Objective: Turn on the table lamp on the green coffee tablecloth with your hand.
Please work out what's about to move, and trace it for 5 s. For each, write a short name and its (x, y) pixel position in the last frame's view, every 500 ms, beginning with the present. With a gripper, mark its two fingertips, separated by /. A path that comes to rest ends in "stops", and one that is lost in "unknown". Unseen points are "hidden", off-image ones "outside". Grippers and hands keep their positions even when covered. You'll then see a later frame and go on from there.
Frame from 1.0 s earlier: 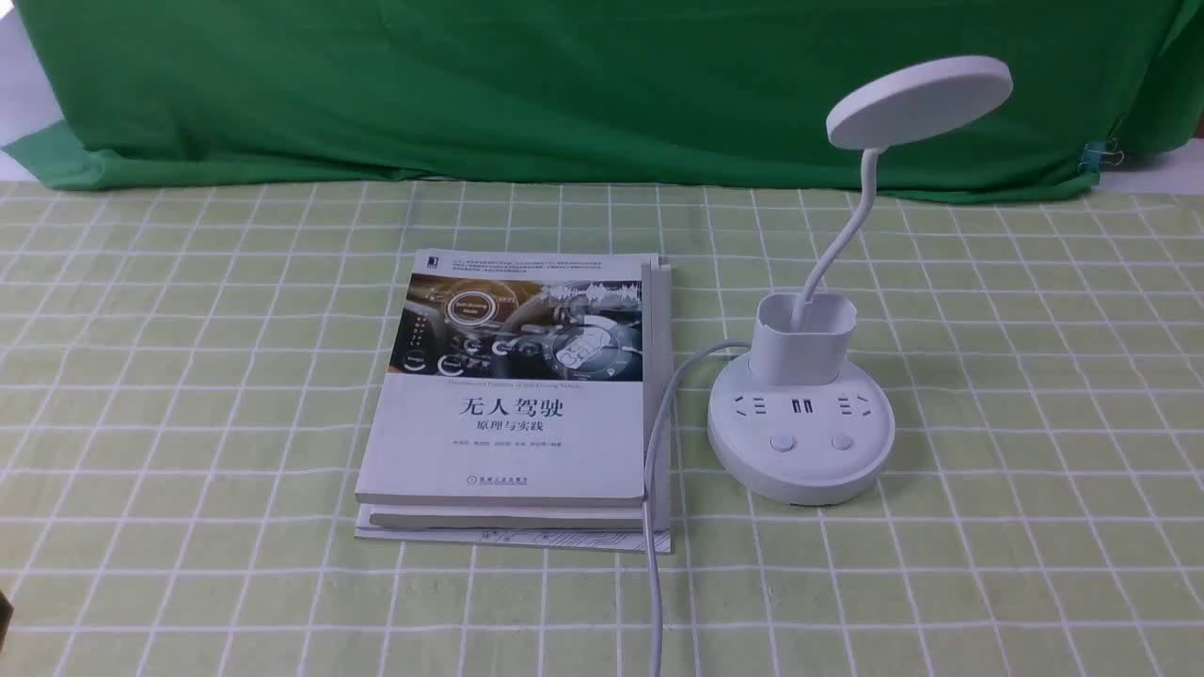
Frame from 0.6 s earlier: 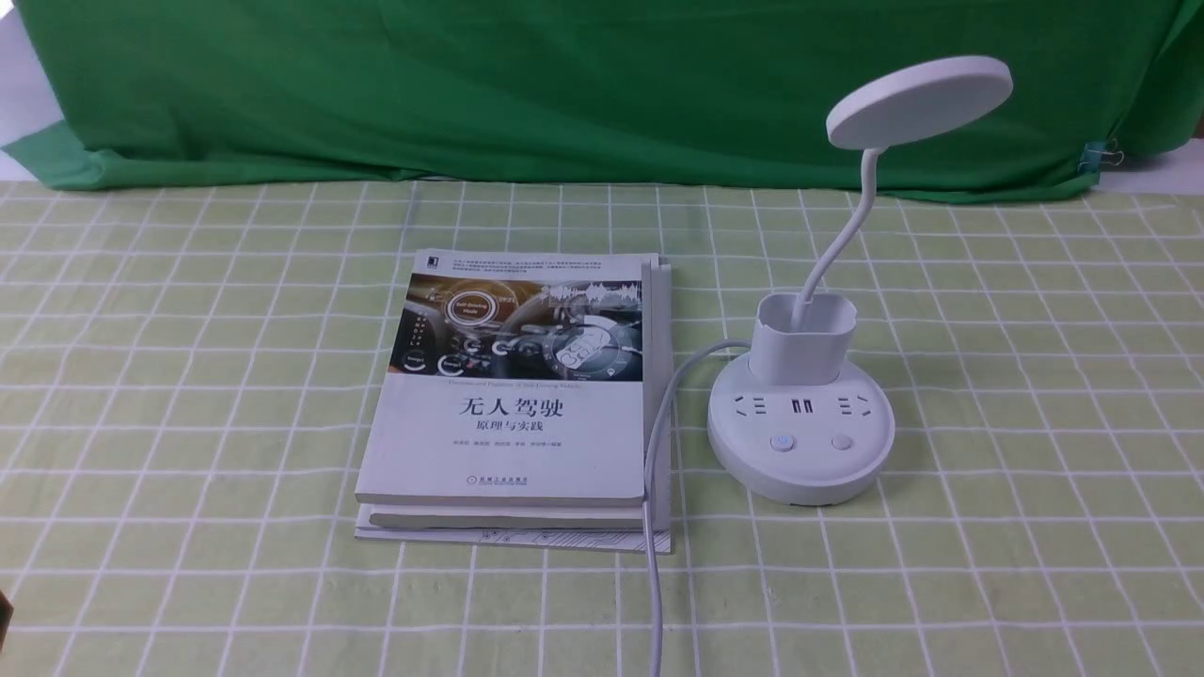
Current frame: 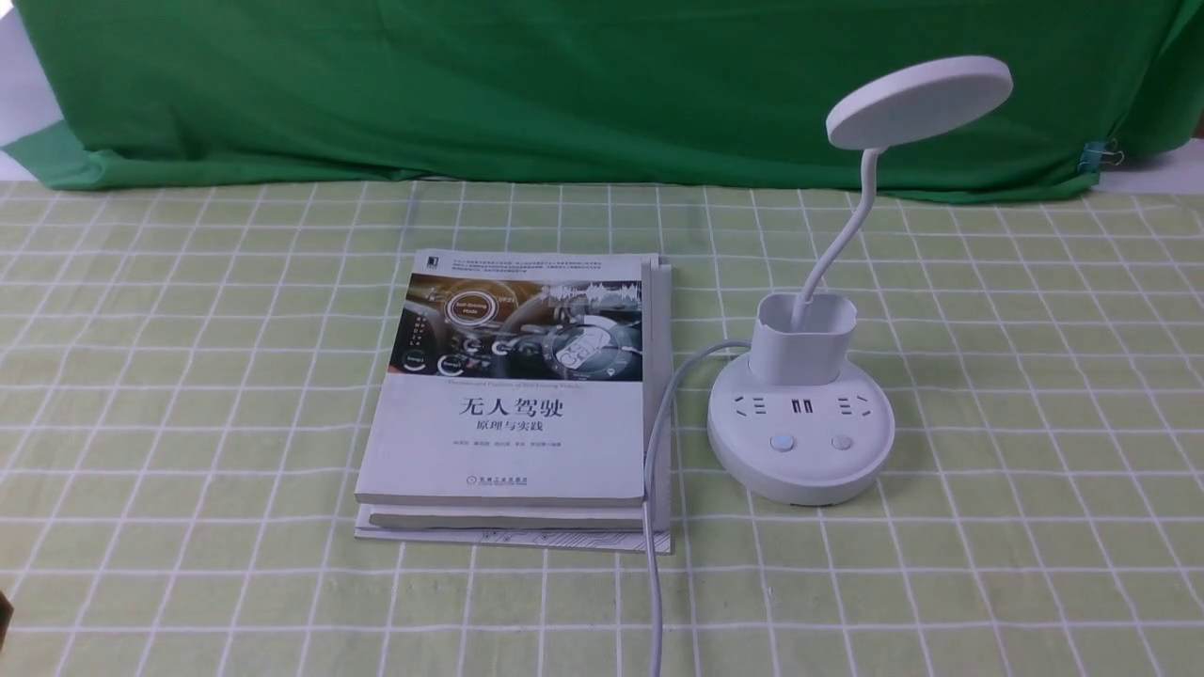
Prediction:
robot's right gripper: outside outside outside (1176, 528)/(1182, 527) (911, 424)/(915, 422) (848, 430)/(851, 429) (840, 439)/(843, 438) (839, 435)/(843, 434) (836, 427)/(840, 426) (834, 427)/(837, 426) (876, 458)/(880, 456)

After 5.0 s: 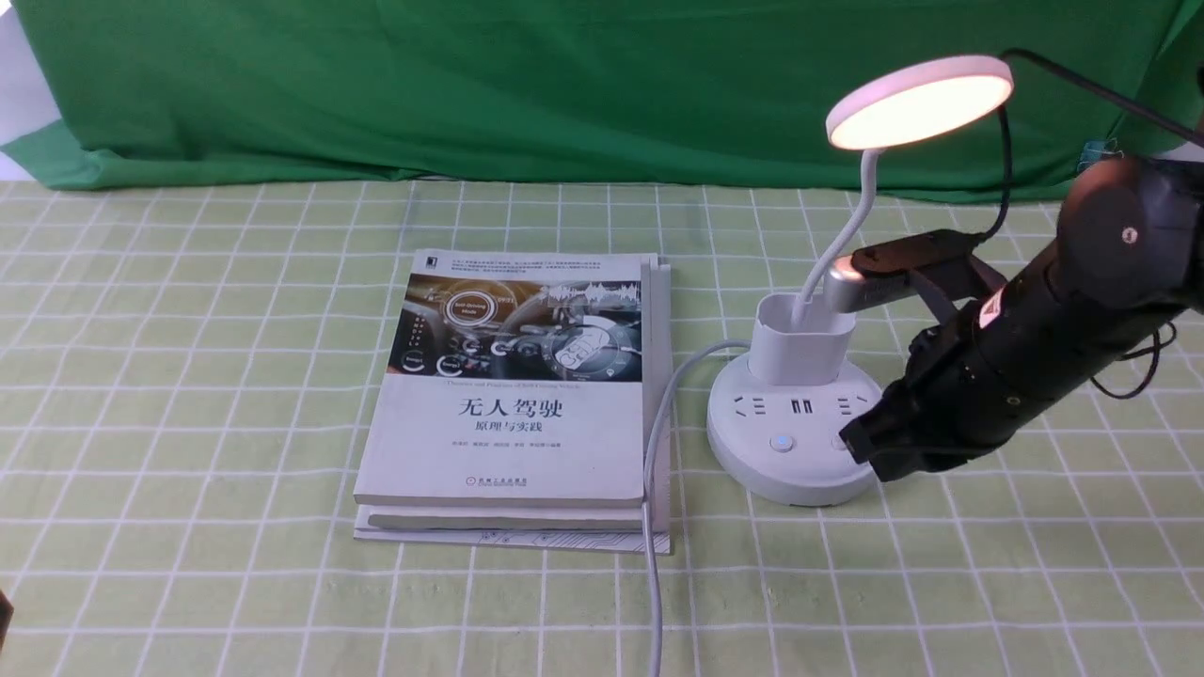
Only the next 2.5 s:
robot's right gripper: (880, 461)/(885, 460) (984, 555)/(990, 553) (1051, 472)/(1057, 470) outside outside outside

